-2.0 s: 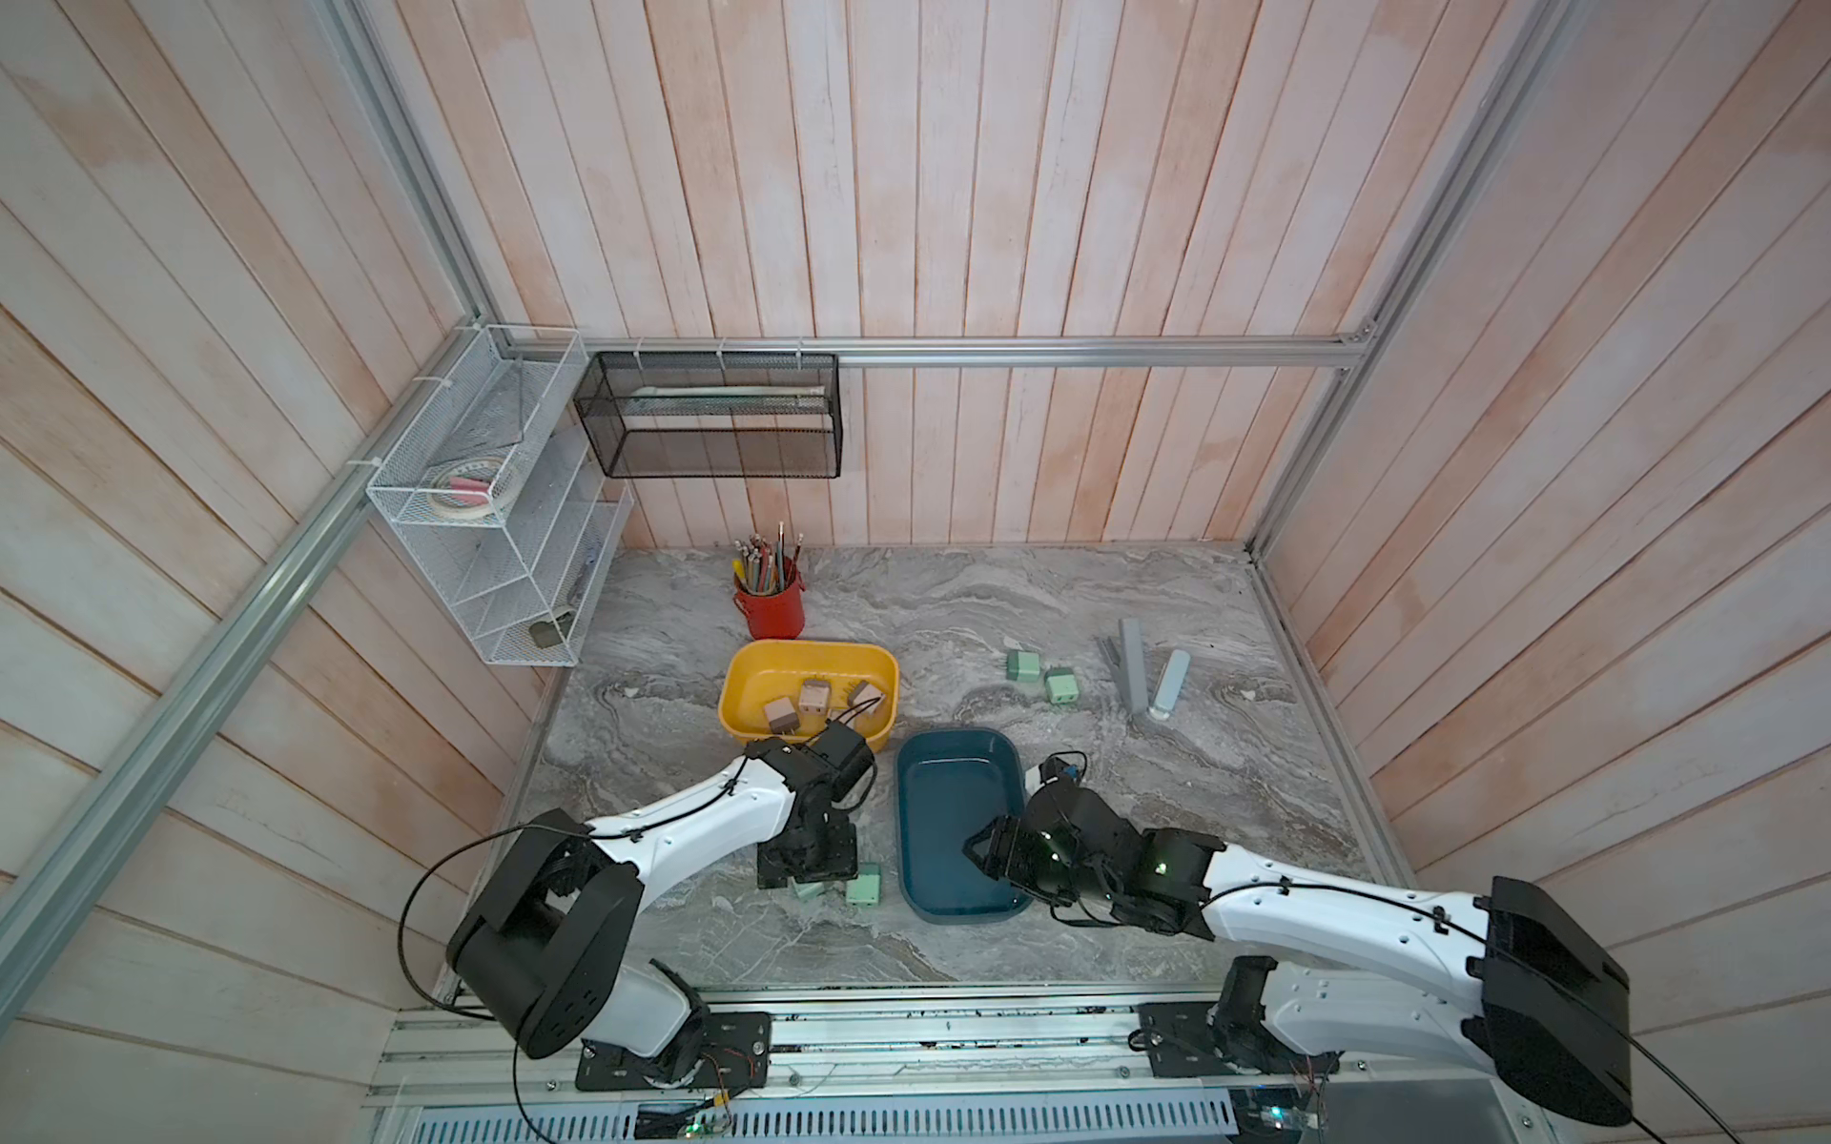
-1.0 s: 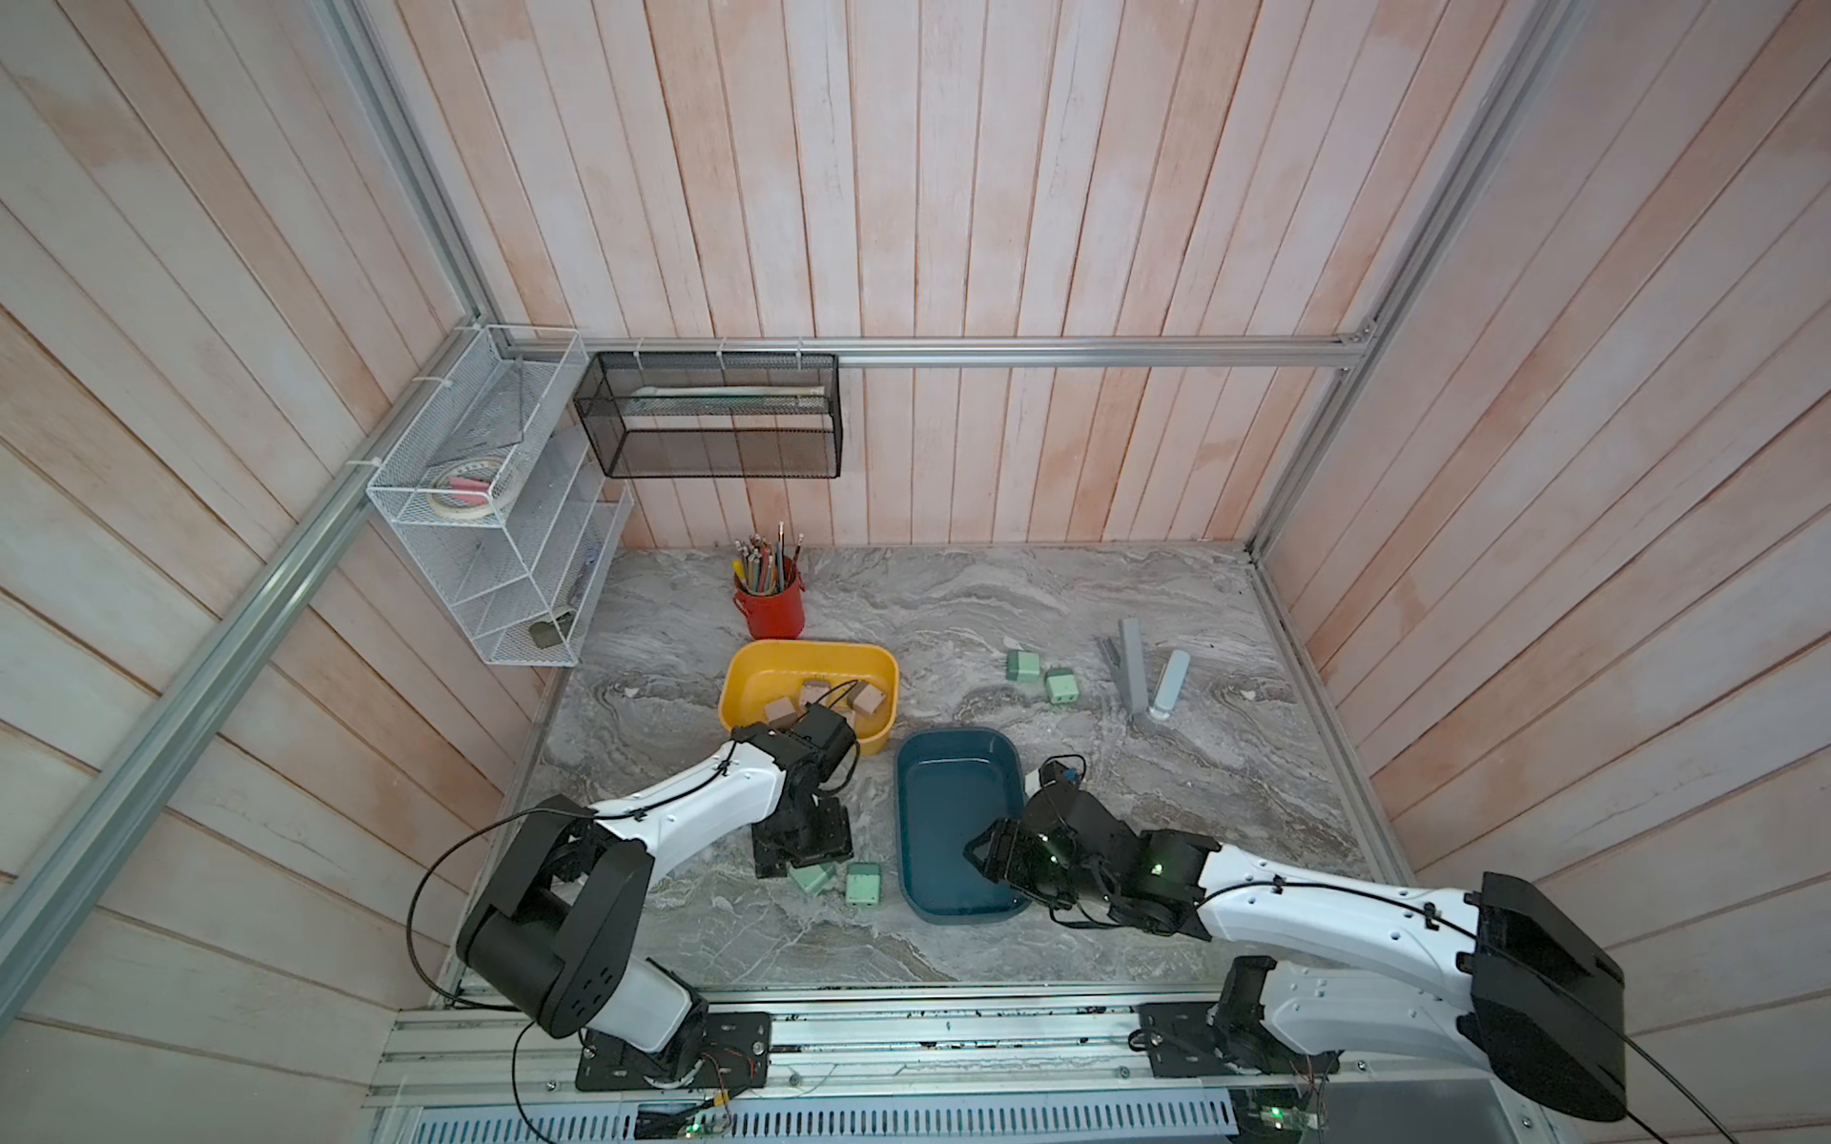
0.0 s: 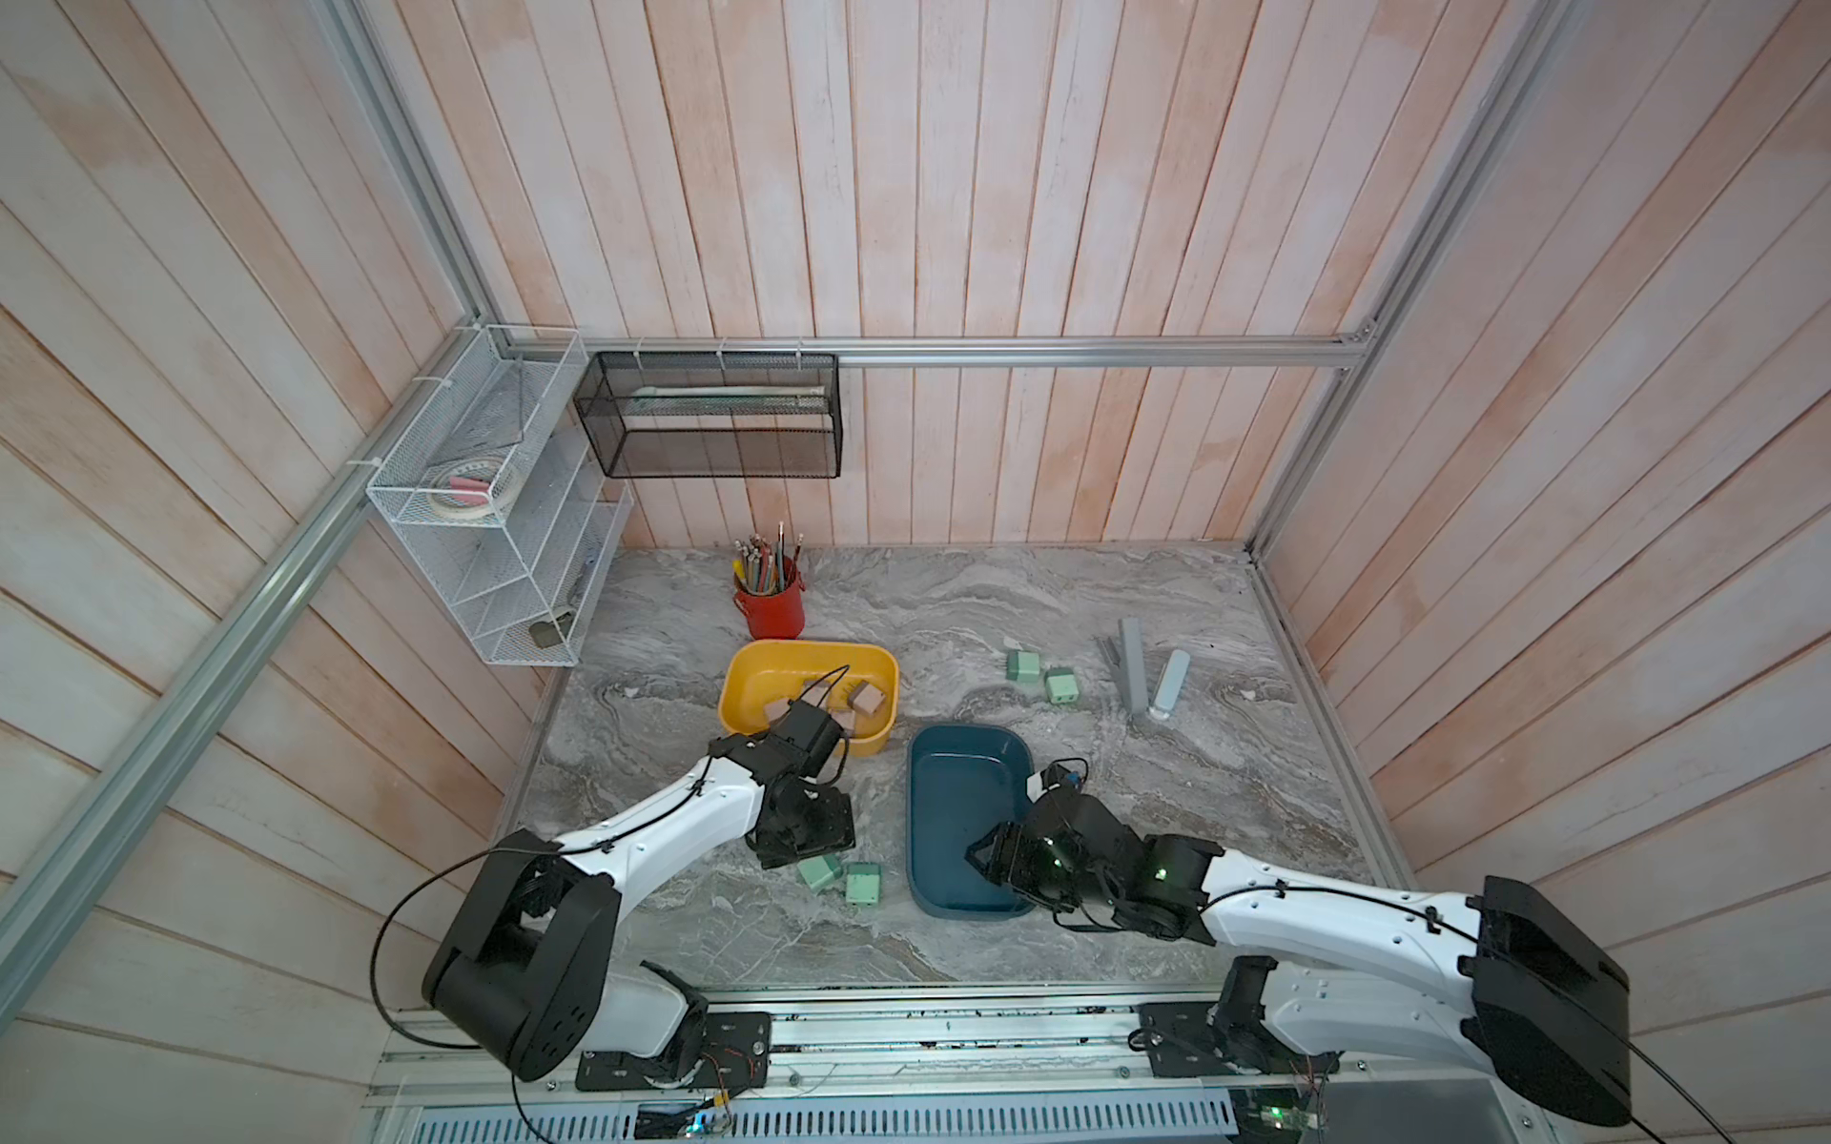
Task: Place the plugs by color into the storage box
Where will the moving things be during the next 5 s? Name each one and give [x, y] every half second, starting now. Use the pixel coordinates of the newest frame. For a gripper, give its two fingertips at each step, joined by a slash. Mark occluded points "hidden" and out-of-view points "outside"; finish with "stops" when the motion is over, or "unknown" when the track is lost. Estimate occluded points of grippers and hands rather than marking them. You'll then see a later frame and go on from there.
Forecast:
green plug: [818, 867] [827, 884] [823, 884] [821, 884] [812, 881] [827, 832] [896, 799] [923, 811] stops
robot's left gripper: [801, 855]/[851, 843] [815, 888]/[863, 876] [795, 887]/[841, 880] [801, 881]/[841, 878] [796, 881]/[829, 879] [812, 829]/[846, 827] [878, 788]/[912, 788] [912, 812]/[944, 814] [907, 809]/[954, 811] [813, 774]/[870, 766] [777, 894]/[845, 884]
robot's right gripper: [969, 853]/[1004, 870] [970, 854]/[1006, 871] [975, 853]/[1010, 871] [975, 852]/[1010, 871] [1001, 826]/[1036, 848] [1028, 810]/[1060, 834] [968, 816]/[1003, 835] [1037, 823]/[1066, 849] [1042, 831]/[1073, 857] [1027, 831]/[1058, 856] [1007, 833]/[1040, 856]

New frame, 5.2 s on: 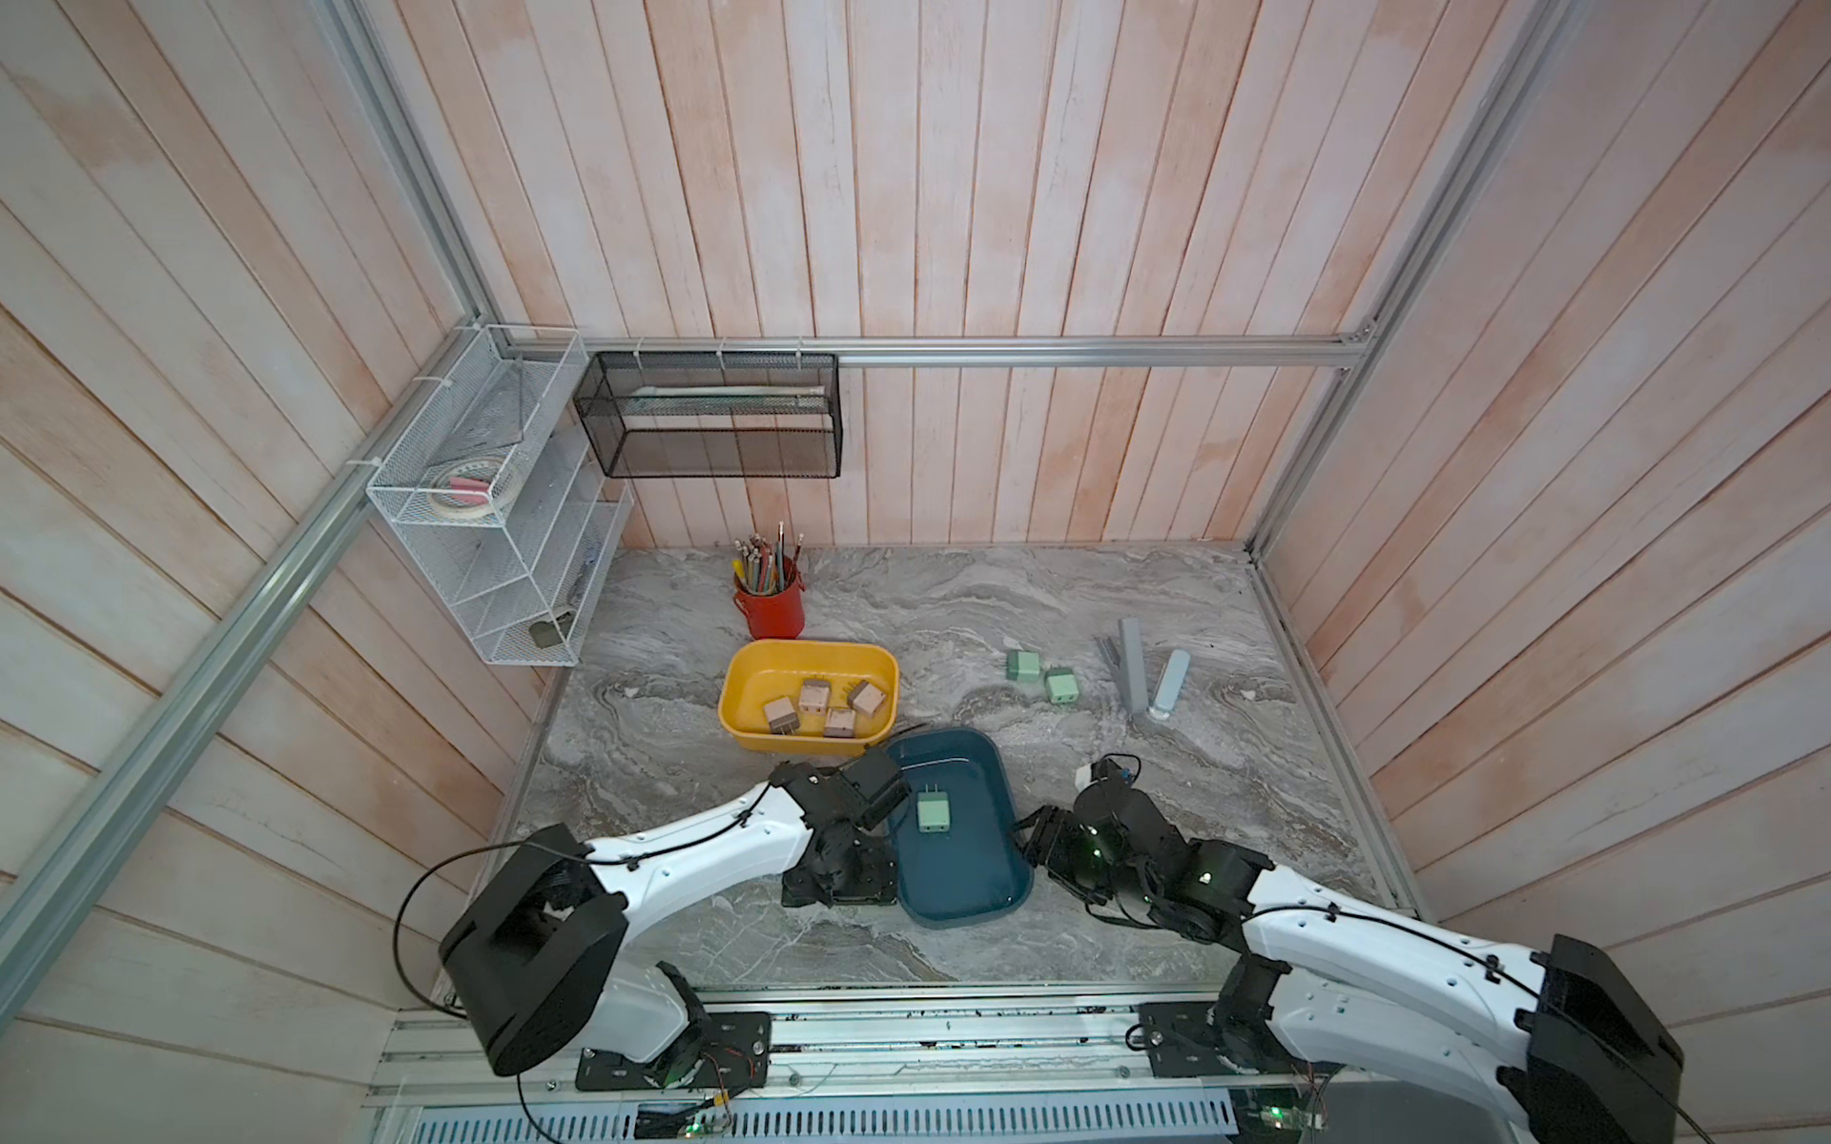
green plug: [855, 887] hidden hidden hidden hidden [902, 792] [963, 791] stops
robot's left gripper: [818, 896]/[884, 895] [833, 901]/[874, 902] [833, 892]/[882, 895] [840, 885]/[872, 889] [829, 850]/[862, 851] [893, 781]/[925, 783] [952, 793]/[982, 794] [960, 797]/[991, 798] [956, 799]/[1000, 798] [959, 759]/[1013, 757] [875, 806]/[930, 799]

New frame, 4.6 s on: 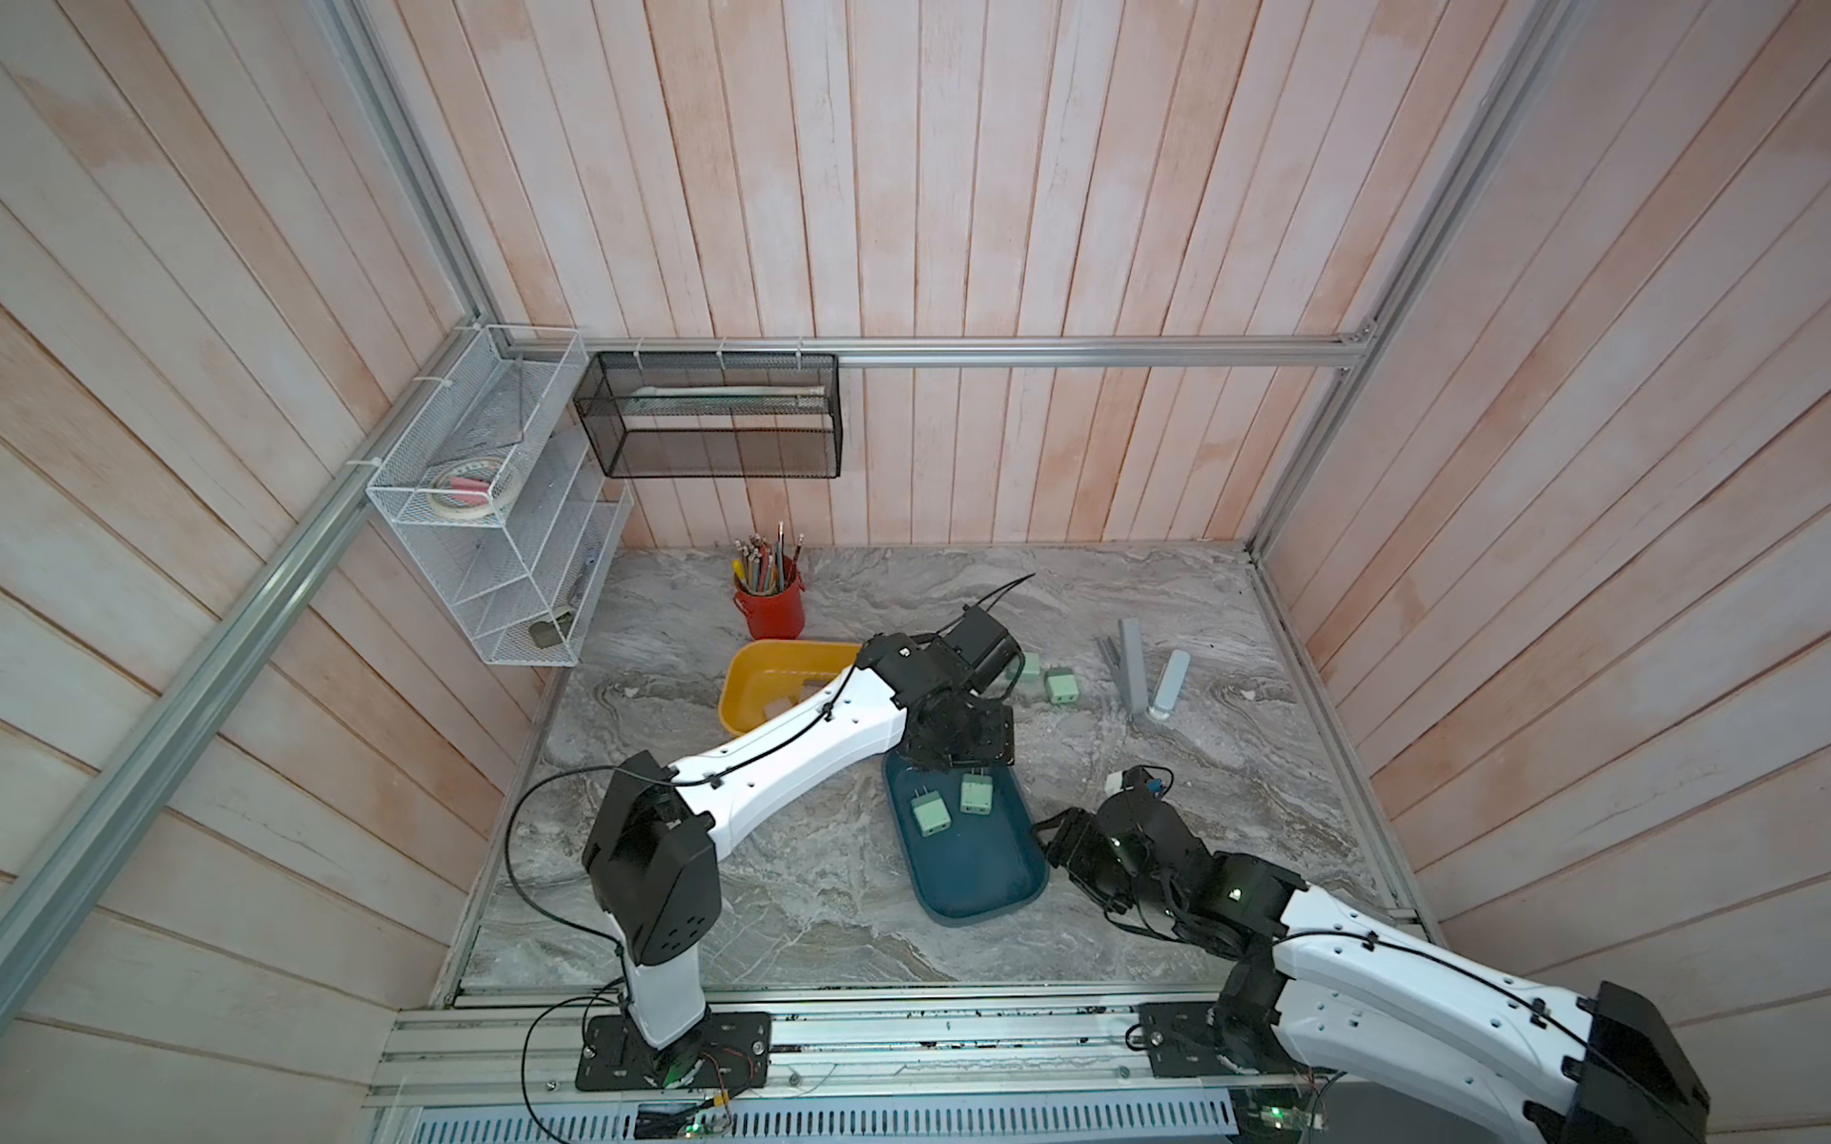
teal storage tray: [964, 824] [954, 823] [927, 821] stops
green plug: [1061, 686] [1061, 686] [1061, 686] [1061, 686] [1061, 686] [1055, 690] [1043, 694] [1030, 698] [994, 705] [954, 708] [954, 708]
robot's left gripper: [953, 758]/[1007, 755] [855, 817]/[910, 808] [831, 836]/[887, 825] [842, 801]/[897, 792] [853, 784]/[907, 774] [859, 779]/[911, 768] [864, 780]/[915, 769] [862, 784]/[914, 773] [826, 765]/[874, 745] [796, 794]/[846, 772] [781, 825]/[832, 803]
robot's right gripper: [1032, 830]/[1063, 857] [999, 817]/[1029, 840] [963, 798]/[998, 819] [1069, 677]/[1106, 706] [1060, 647]/[1094, 665] [1049, 675]/[1069, 684] [1029, 685]/[1062, 697] [1018, 692]/[1041, 698] [986, 694]/[1007, 698] [959, 708]/[996, 716] [933, 696]/[974, 706]

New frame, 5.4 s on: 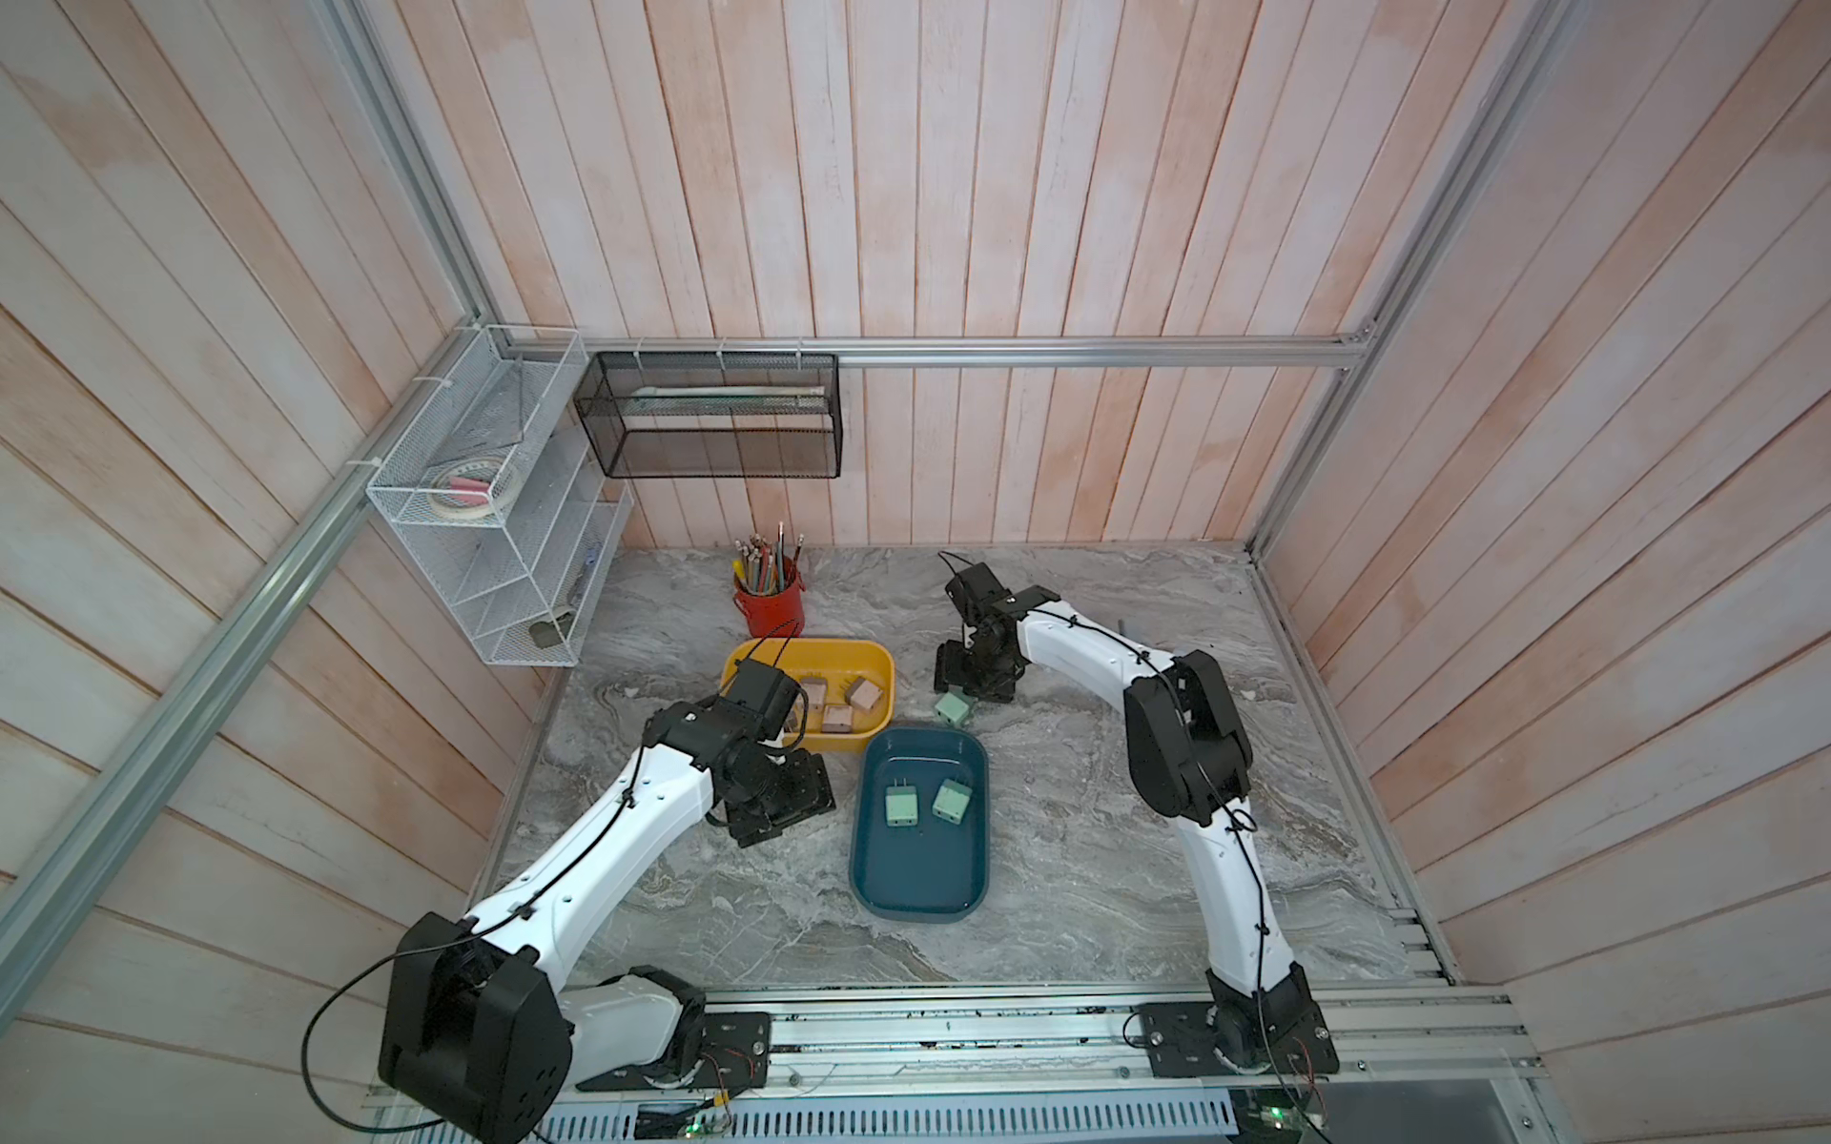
green plug: [953, 706] [961, 712] [961, 712] [961, 712] hidden [1004, 724] [1004, 724] [1018, 739] [1030, 752] stops
robot's left gripper: [783, 829]/[833, 806] [797, 814]/[846, 792] [806, 801]/[854, 779] [805, 808]/[853, 785] [812, 804]/[860, 781] [816, 802]/[863, 779] [813, 810]/[861, 787] stops
robot's right gripper: [935, 690]/[976, 698] [976, 697]/[1018, 707] [930, 655]/[969, 663] [900, 686]/[927, 690] [947, 734]/[974, 739] [970, 690]/[1007, 698] [964, 673]/[1001, 680] [950, 726]/[988, 729] [968, 726]/[1013, 731] [1000, 744]/[1053, 757] [1008, 756]/[1037, 762]

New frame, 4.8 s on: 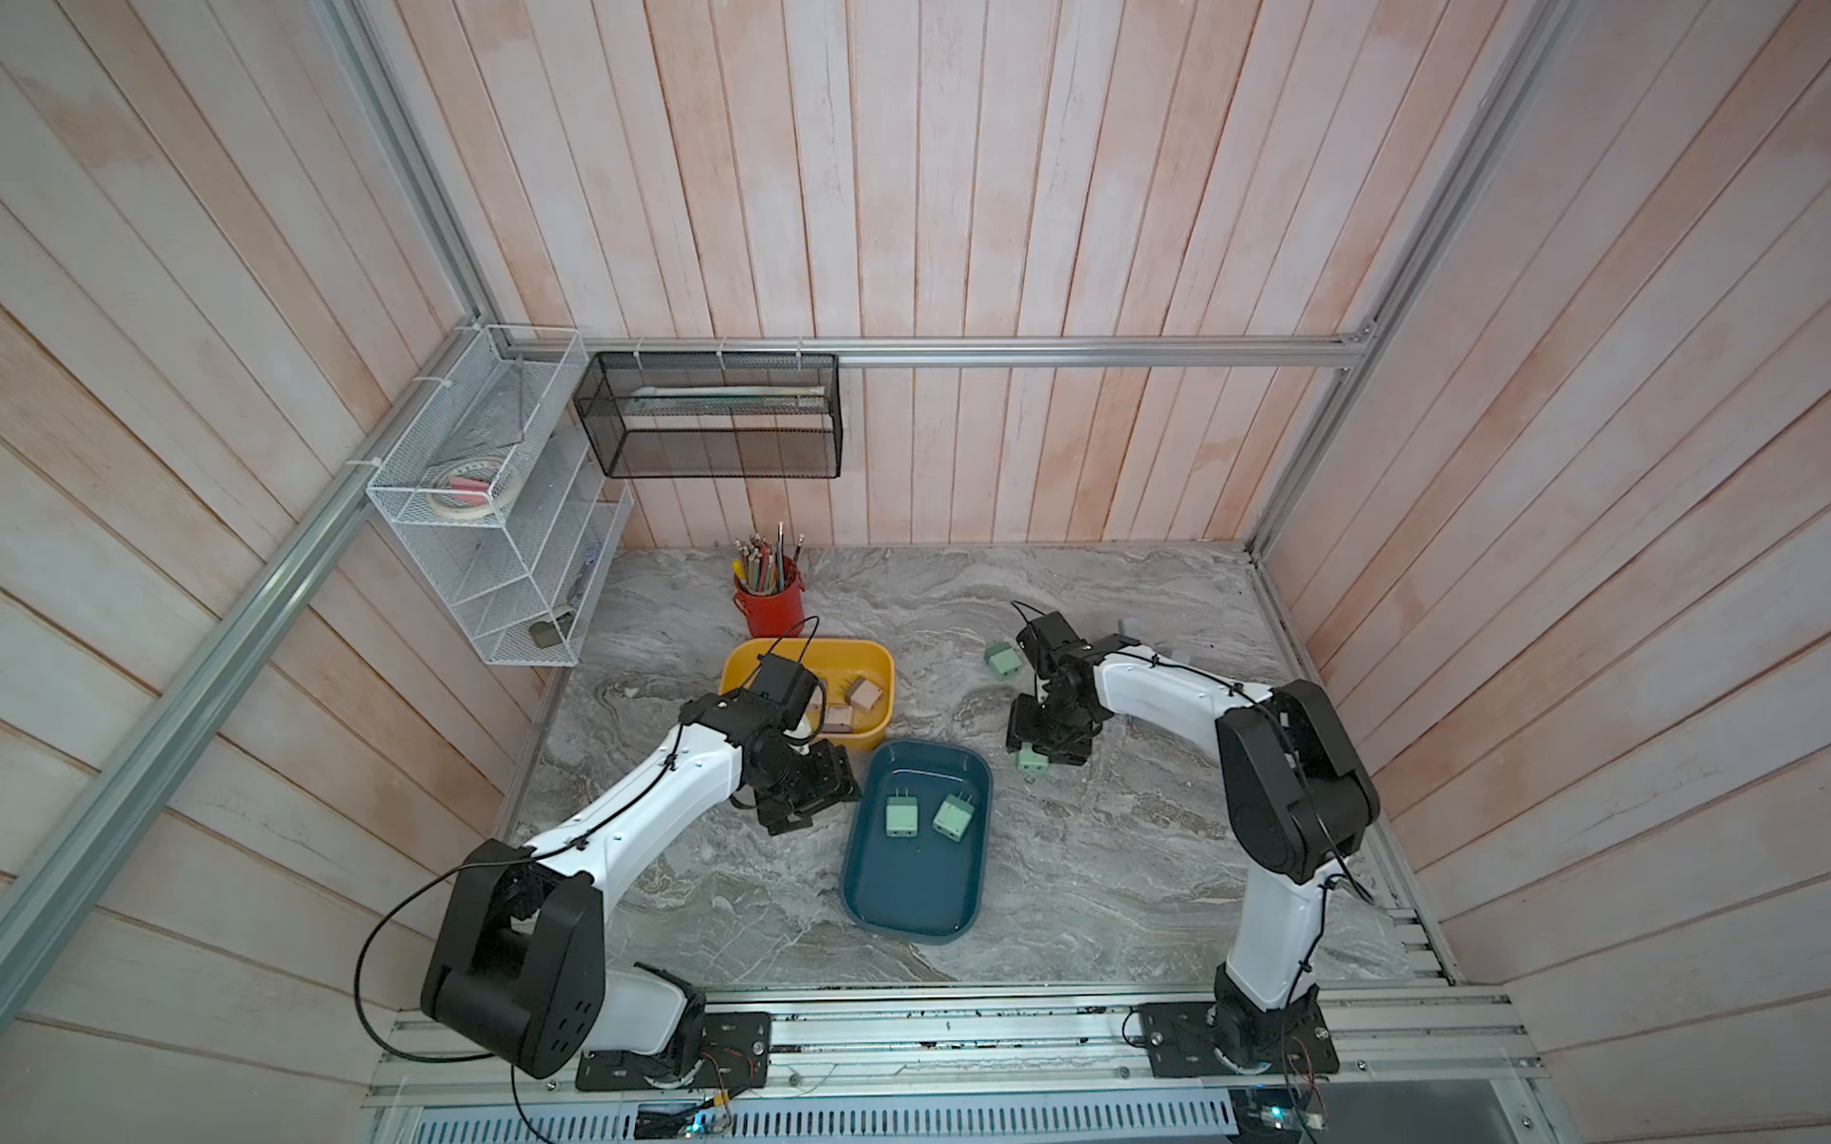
green plug: [1033, 752] [1027, 755] hidden [905, 836] [894, 868] stops
robot's left gripper: [813, 820]/[860, 797] [812, 822]/[858, 799] [810, 820]/[857, 797] [780, 816]/[826, 790] [767, 837]/[813, 811] [768, 838]/[815, 812] [779, 806]/[825, 779] stops
robot's right gripper: [1008, 749]/[1047, 759] [1011, 755]/[1039, 761] [939, 747]/[969, 751] [879, 847]/[912, 847] [878, 882]/[910, 881] [897, 813]/[950, 819] [976, 641]/[1025, 661] [985, 621]/[1024, 630] [960, 659]/[992, 659] [966, 675]/[991, 673] [960, 680]/[986, 677]

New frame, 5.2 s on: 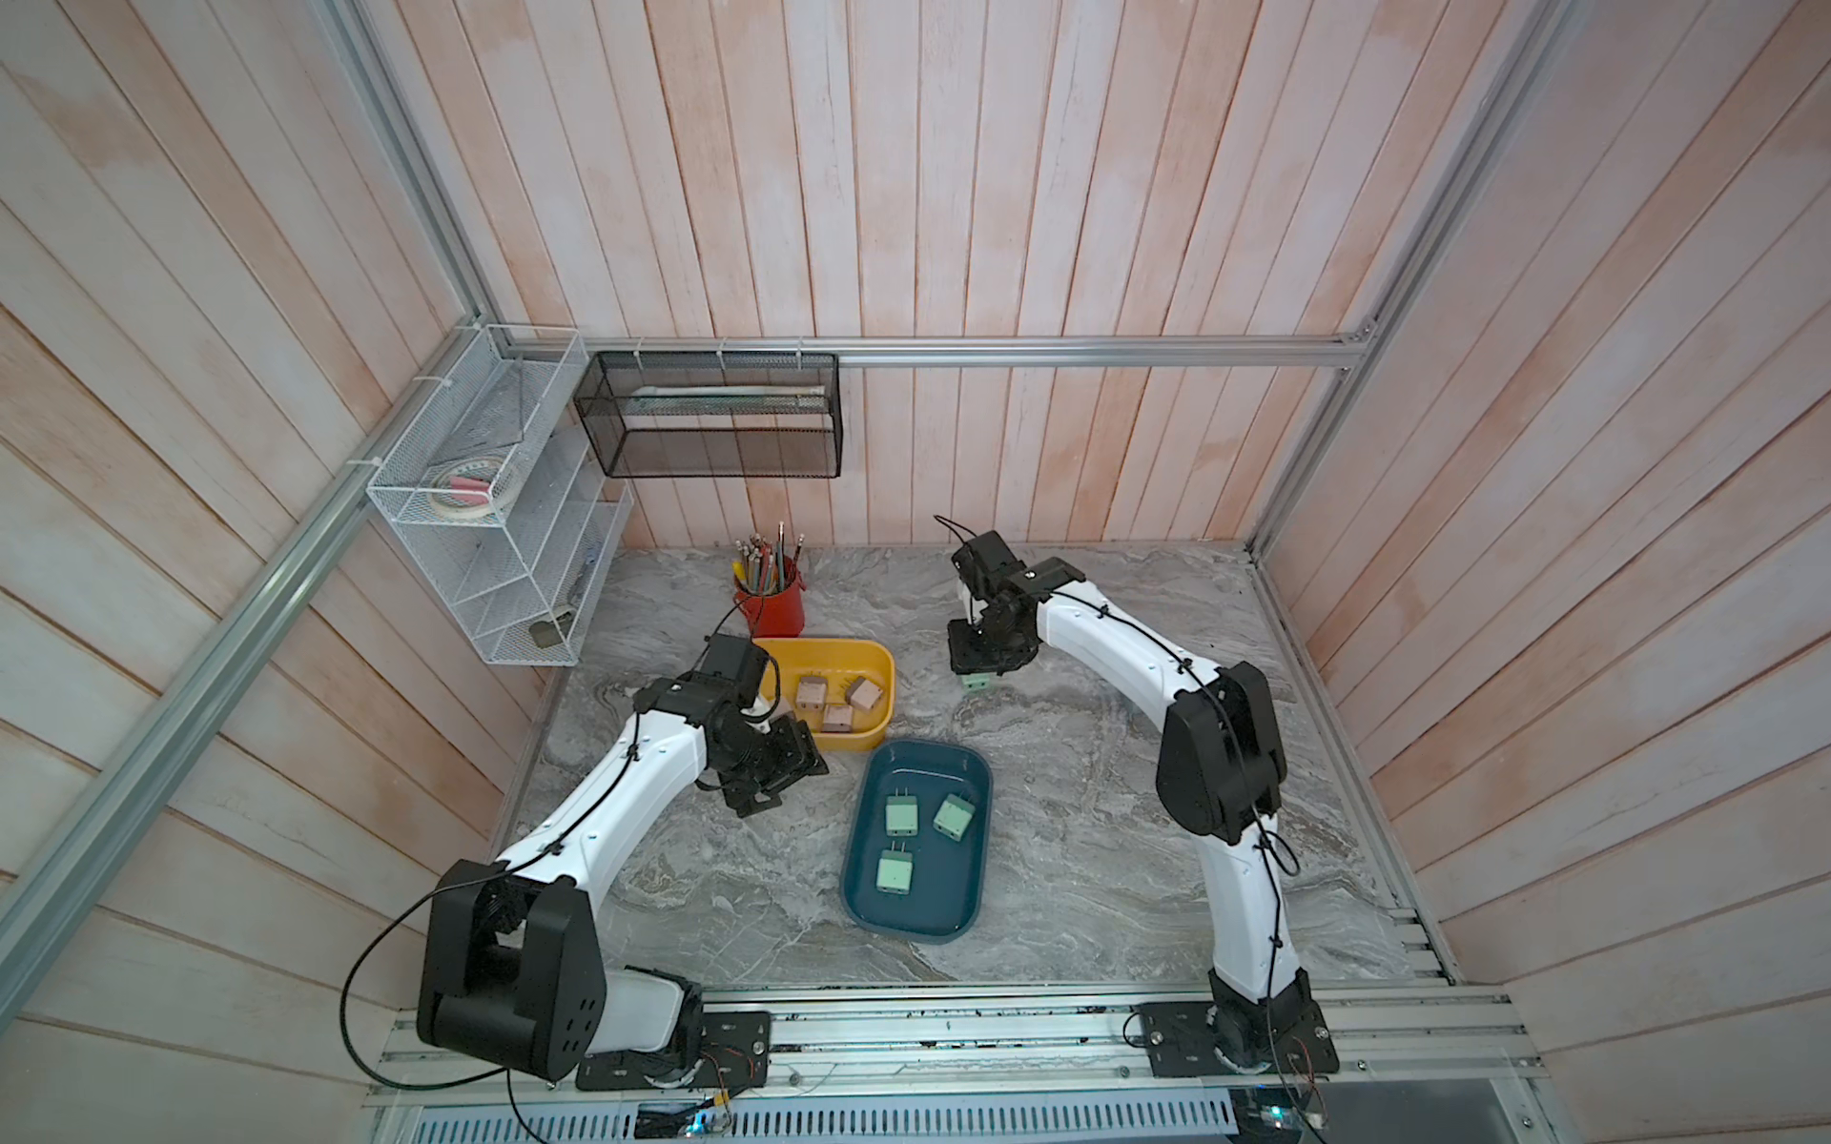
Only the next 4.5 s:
green plug: [976, 675] [942, 783] [941, 893] stops
robot's left gripper: [782, 799]/[826, 771] [777, 822]/[822, 794] [771, 848]/[817, 820] [768, 849]/[816, 821] [708, 741]/[778, 715] [654, 770]/[729, 748] [649, 744]/[722, 728] [656, 692]/[728, 681] [671, 694]/[741, 689] [675, 692]/[744, 689]
robot's right gripper: [951, 667]/[978, 665] [907, 777]/[938, 773] [923, 884]/[955, 880] [902, 877]/[946, 870] [954, 778]/[1026, 785] [1171, 742]/[1238, 775] [1168, 716]/[1237, 731] [1173, 695]/[1243, 705] stops

